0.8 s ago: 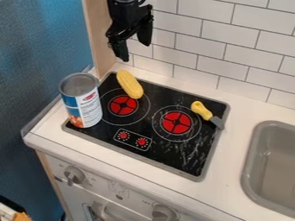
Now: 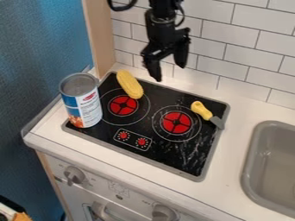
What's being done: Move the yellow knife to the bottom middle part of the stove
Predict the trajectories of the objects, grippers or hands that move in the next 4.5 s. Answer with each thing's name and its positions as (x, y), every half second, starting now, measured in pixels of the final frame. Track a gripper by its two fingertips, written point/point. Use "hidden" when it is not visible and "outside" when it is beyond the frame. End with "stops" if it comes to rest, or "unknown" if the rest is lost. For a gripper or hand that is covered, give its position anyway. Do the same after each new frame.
yellow-handled toy knife: (207, 114) (207, 114) (207, 115) (206, 115) (192, 102) (173, 93) (139, 109) (142, 124) (143, 126) (143, 126)
black robot gripper: (159, 81)/(182, 67) (178, 105)/(205, 97) (192, 117)/(215, 112) (196, 118)/(212, 113) (185, 102)/(200, 102) (168, 89)/(182, 95) (136, 104)/(148, 112) (138, 120)/(150, 127) (133, 122)/(155, 131) (134, 111)/(160, 121)

